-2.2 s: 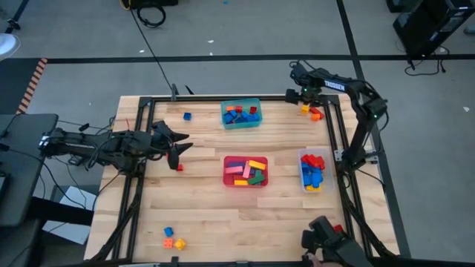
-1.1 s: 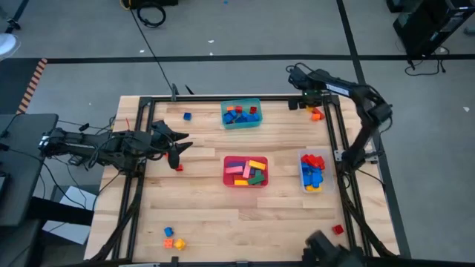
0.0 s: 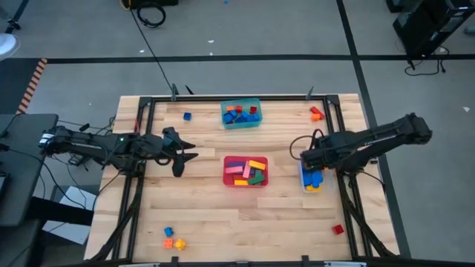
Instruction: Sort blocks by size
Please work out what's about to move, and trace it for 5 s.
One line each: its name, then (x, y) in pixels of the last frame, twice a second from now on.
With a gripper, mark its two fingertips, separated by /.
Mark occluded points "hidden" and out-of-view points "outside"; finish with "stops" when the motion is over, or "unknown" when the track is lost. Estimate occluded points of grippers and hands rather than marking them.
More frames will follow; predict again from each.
robot's left gripper: (196, 146)/(198, 154) (196, 147)/(198, 154) (195, 146)/(199, 154) (198, 145)/(204, 154) (187, 117)/(196, 120) (180, 108)/(191, 109) (184, 108)/(194, 111) (183, 116)/(193, 118) (185, 115)/(192, 118) (186, 115)/(191, 117) (197, 97)/(203, 100)
robot's right gripper: (322, 166)/(329, 165) (319, 173)/(328, 171) (316, 173)/(327, 169) (311, 165)/(322, 162) (308, 163)/(318, 159) (305, 162)/(316, 160) (305, 161)/(315, 160) stops

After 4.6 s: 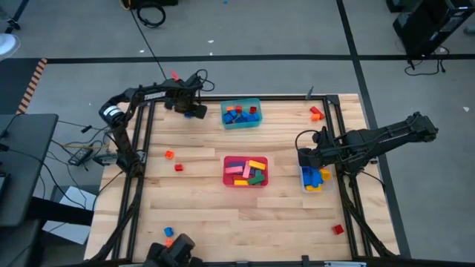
small blue cube: (189, 114) hidden hidden hidden hidden hidden (238, 112) stops
robot's left gripper: (187, 114)/(192, 115) (202, 92)/(207, 96) (222, 90)/(226, 94) (233, 103)/(237, 108) (236, 103)/(240, 108) (236, 100)/(242, 107) (236, 84)/(242, 92) (217, 81)/(224, 89) (204, 80)/(213, 87) stops
robot's right gripper: (304, 159)/(314, 158) (303, 159)/(313, 158) (301, 157)/(311, 157) (300, 151)/(310, 151) (299, 149)/(309, 150) (299, 139)/(309, 141) (288, 112)/(298, 112) (289, 95)/(300, 95) (301, 109)/(314, 109) (309, 112)/(323, 112) (310, 119)/(323, 118)

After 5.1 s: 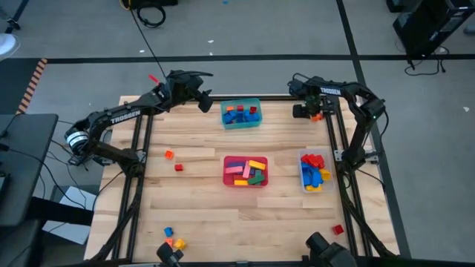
small orange cube: (315, 117) (314, 117) (309, 117) (302, 118) hidden hidden hidden hidden (243, 116) stops
robot's left gripper: (203, 83)/(211, 90) (204, 82)/(211, 90) (204, 82)/(212, 90) (204, 81)/(212, 88) (204, 80)/(213, 87) (204, 80)/(213, 87) (204, 81)/(212, 88) (204, 81)/(212, 89) (197, 83)/(205, 91) (185, 100)/(194, 108) (179, 132)/(188, 140)
robot's right gripper: (310, 119)/(322, 119) (307, 118)/(317, 118) (304, 119)/(312, 119) (295, 119)/(302, 118) (266, 96)/(272, 96) (239, 99)/(245, 97) (239, 112)/(245, 109) (240, 113)/(247, 110) (247, 105)/(256, 100) (272, 108)/(281, 102) (291, 135)/(301, 132)

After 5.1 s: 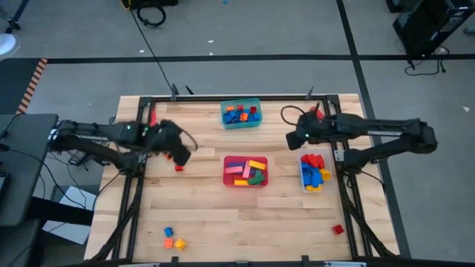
small red cube: (179, 168) (179, 168) hidden hidden hidden (179, 168) hidden hidden hidden (239, 108) (239, 109)
robot's left gripper: (178, 139)/(187, 147) (176, 164)/(182, 174) (175, 156)/(183, 164) (174, 156)/(181, 164) (172, 158)/(174, 169) (177, 161)/(178, 171) (178, 164)/(180, 173) (181, 167)/(182, 171) (210, 145)/(212, 150) (231, 114)/(233, 118) (232, 108)/(235, 113)
robot's right gripper: (293, 137)/(302, 134) (291, 138)/(300, 135) (286, 140)/(294, 136) (286, 140)/(294, 136) (286, 140)/(294, 136) (286, 140)/(294, 136) (286, 140)/(294, 136) (286, 140)/(294, 136) (286, 140)/(294, 136) (279, 131)/(287, 128) (258, 118)/(266, 115)

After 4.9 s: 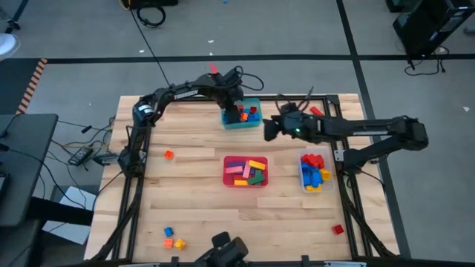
robot's left gripper: (233, 109)/(235, 114) (232, 104)/(235, 112) (229, 100)/(232, 107) (225, 95)/(227, 101) (204, 80)/(209, 87) (191, 81)/(197, 86) (190, 85)/(196, 90) (191, 80)/(198, 85) stops
robot's right gripper: (264, 120)/(272, 117) (258, 102)/(267, 100) (290, 97)/(300, 98) (304, 111)/(312, 116) (309, 109)/(315, 114) (315, 108)/(321, 113) (309, 117)/(314, 120) (289, 111)/(295, 112) (296, 90)/(303, 89) (310, 107)/(318, 100) (314, 115)/(321, 108)

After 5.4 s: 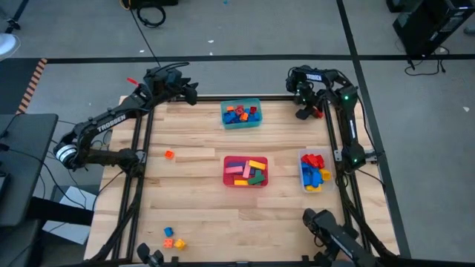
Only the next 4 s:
long red block: (316, 112) hidden hidden hidden hidden hidden (251, 174) stops
robot's left gripper: (191, 79)/(198, 84) (191, 79)/(198, 83) (197, 82)/(203, 87) (192, 94)/(199, 101) (193, 114)/(198, 122) (196, 130)/(199, 139) (199, 152)/(200, 161) stops
robot's right gripper: (318, 120)/(321, 116) (315, 117)/(317, 116) (297, 107)/(299, 105) (253, 138)/(254, 136) (249, 171)/(250, 168) (254, 180)/(255, 176) (255, 181)/(257, 174) (258, 176)/(260, 169) (280, 167)/(283, 161)

